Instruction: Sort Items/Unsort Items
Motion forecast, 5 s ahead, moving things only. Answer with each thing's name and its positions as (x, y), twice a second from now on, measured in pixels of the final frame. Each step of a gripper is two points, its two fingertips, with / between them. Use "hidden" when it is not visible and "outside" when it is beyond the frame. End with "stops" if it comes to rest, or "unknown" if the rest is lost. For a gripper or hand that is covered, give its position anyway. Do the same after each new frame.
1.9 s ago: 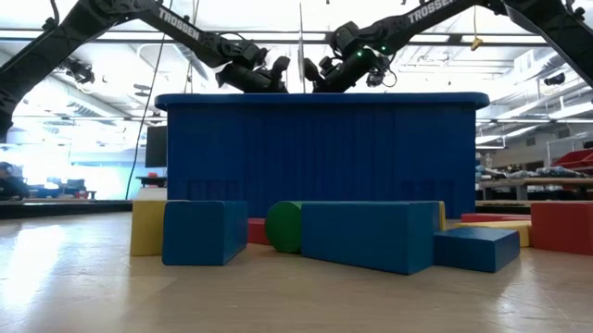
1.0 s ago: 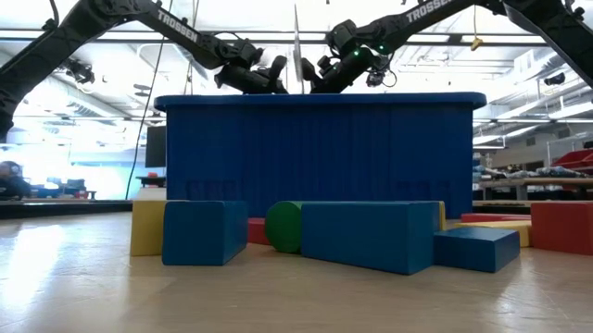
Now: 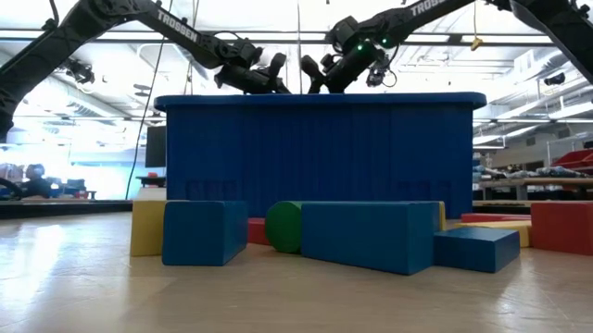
robot's left gripper: (302, 100)/(302, 100) (302, 100)/(302, 100) (299, 94)/(299, 94) (281, 73)/(281, 73) (293, 70)/(293, 70) (293, 62)/(293, 62) (295, 55)/(295, 55) (286, 56)/(286, 56) (287, 81)/(287, 81) (297, 107)/(297, 107) (307, 101)/(307, 101)
robot's right gripper: (301, 104)/(309, 111) (331, 73)/(336, 79) (318, 59)/(318, 60) (325, 52)/(325, 53) (324, 70)/(324, 70) (309, 77)/(309, 77) (298, 83)/(298, 83) (305, 71)/(305, 71) (325, 98)/(325, 98) (309, 122)/(309, 122) (301, 115)/(301, 115)

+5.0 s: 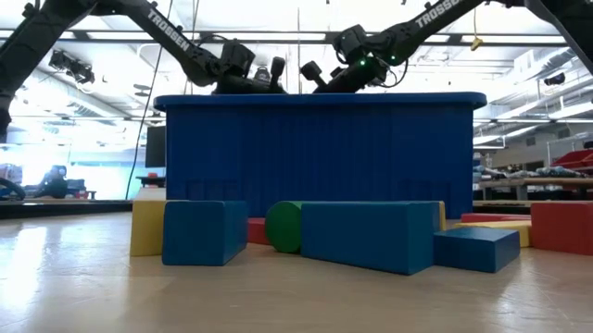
robot's left gripper: (307, 101)/(307, 101) (307, 95)/(307, 95) (307, 91)/(307, 91) (301, 100)/(301, 100) (298, 95)/(298, 95) (292, 81)/(292, 81) (275, 45)/(275, 45) (259, 25)/(259, 25) (252, 18)/(252, 18) (263, 24)/(263, 24) (268, 20)/(268, 20)
robot's right gripper: (301, 115)/(301, 115) (300, 110)/(300, 110) (298, 105)/(298, 105) (303, 110)/(305, 112) (304, 108)/(309, 114) (318, 67)/(326, 77) outside/(324, 2) outside (302, 5)/(308, 15) outside/(313, 14) (290, 14)/(311, 32)

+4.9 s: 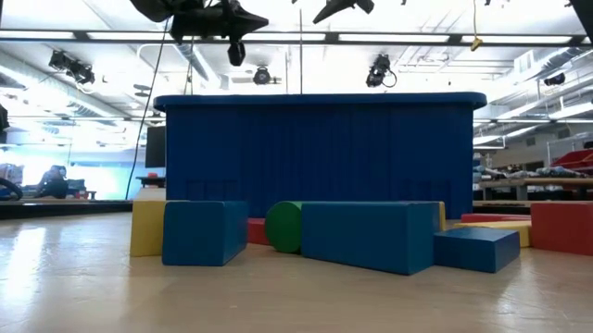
thin gray divider panel: (301, 93) (305, 94) (305, 93) (307, 76) (316, 54) (327, 47) (334, 43) (328, 48) (324, 59) (321, 74) (321, 86)
robot's left gripper: (268, 21)/(268, 20) (268, 21)/(268, 20) (268, 21)/(268, 20) (269, 23)/(269, 23) (270, 31)/(270, 31) (270, 39)/(270, 39) stops
robot's right gripper: (294, 6)/(314, 25) (296, 48)/(307, 57) (304, 51)/(305, 51) (309, 26)/(309, 26) outside outside (336, 5)/(336, 5) (329, 1)/(329, 1) (332, 2)/(332, 2) (329, 23)/(329, 23) (326, 35)/(326, 35)

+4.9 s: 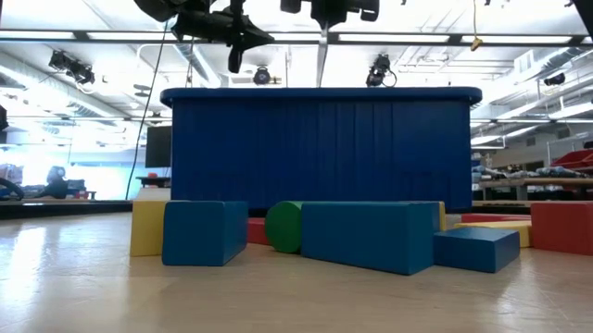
thin gray divider panel: (321, 85) (323, 90) (322, 100) (322, 109) (322, 111) (321, 112) (319, 114) (319, 117) (319, 121) stops
robot's left gripper: (274, 39)/(274, 38) (274, 39)/(274, 38) (275, 39)/(275, 38) (275, 38)/(275, 38) (278, 38)/(278, 38) (249, 64)/(249, 64) (248, 108)/(248, 108) (248, 114)/(248, 114) stops
robot's right gripper: (327, 32)/(327, 32) (329, 35)/(329, 35) (326, 41)/(326, 41) (324, 58)/(325, 58) (325, 59)/(325, 59) (323, 60)/(323, 60) (322, 63)/(322, 63) (323, 68)/(323, 68) (322, 70)/(322, 70) (308, 77)/(308, 77) (299, 74)/(307, 74)

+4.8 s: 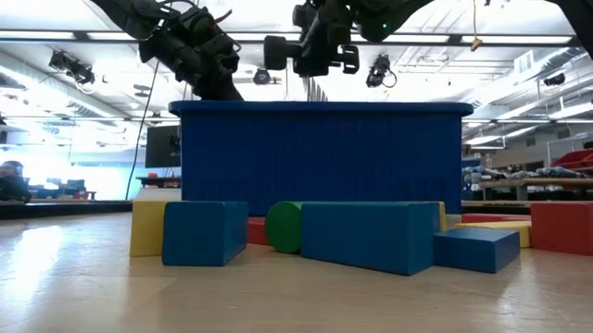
robot's left gripper: (249, 114)/(249, 114) (249, 114)/(249, 114) (250, 115)/(250, 114) (250, 115)/(250, 115) (261, 102)/(261, 102) (301, 136)/(301, 136) (308, 142)/(308, 142) (304, 147)/(304, 147) (301, 150)/(301, 150) (296, 150)/(296, 150) (295, 149)/(295, 149)
robot's right gripper: (304, 77)/(305, 77) (295, 60)/(311, 67) (303, 19)/(321, 31) (315, 26)/(316, 26) (308, 72)/(308, 72) (309, 70)/(309, 70) (312, 82)/(312, 82) (313, 85)/(313, 85) (304, 55)/(304, 55) (297, 74)/(297, 74) (296, 85)/(296, 86)

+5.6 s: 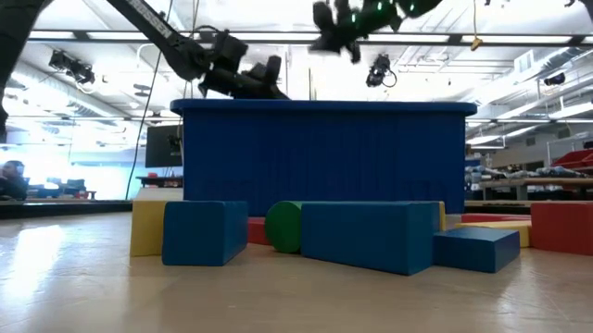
robot's left gripper: (296, 105)/(296, 105) (279, 97)/(279, 97) (260, 112)/(260, 112) (249, 125)/(253, 123) (250, 136)/(253, 134) (250, 132)/(250, 131) (246, 124)/(246, 123) (247, 124)/(248, 124) (246, 126)/(247, 125) (254, 129)/(254, 129) (254, 129)/(254, 129)
robot's right gripper: (310, 57)/(310, 57) (289, 104)/(289, 104) (300, 85)/(300, 85) (316, 45)/(320, 51) (324, 49)/(328, 55) (325, 50)/(326, 52) (323, 47)/(325, 49) (323, 47)/(326, 50) (333, 67)/(336, 71) (299, 55)/(300, 56) (282, 90)/(282, 91)

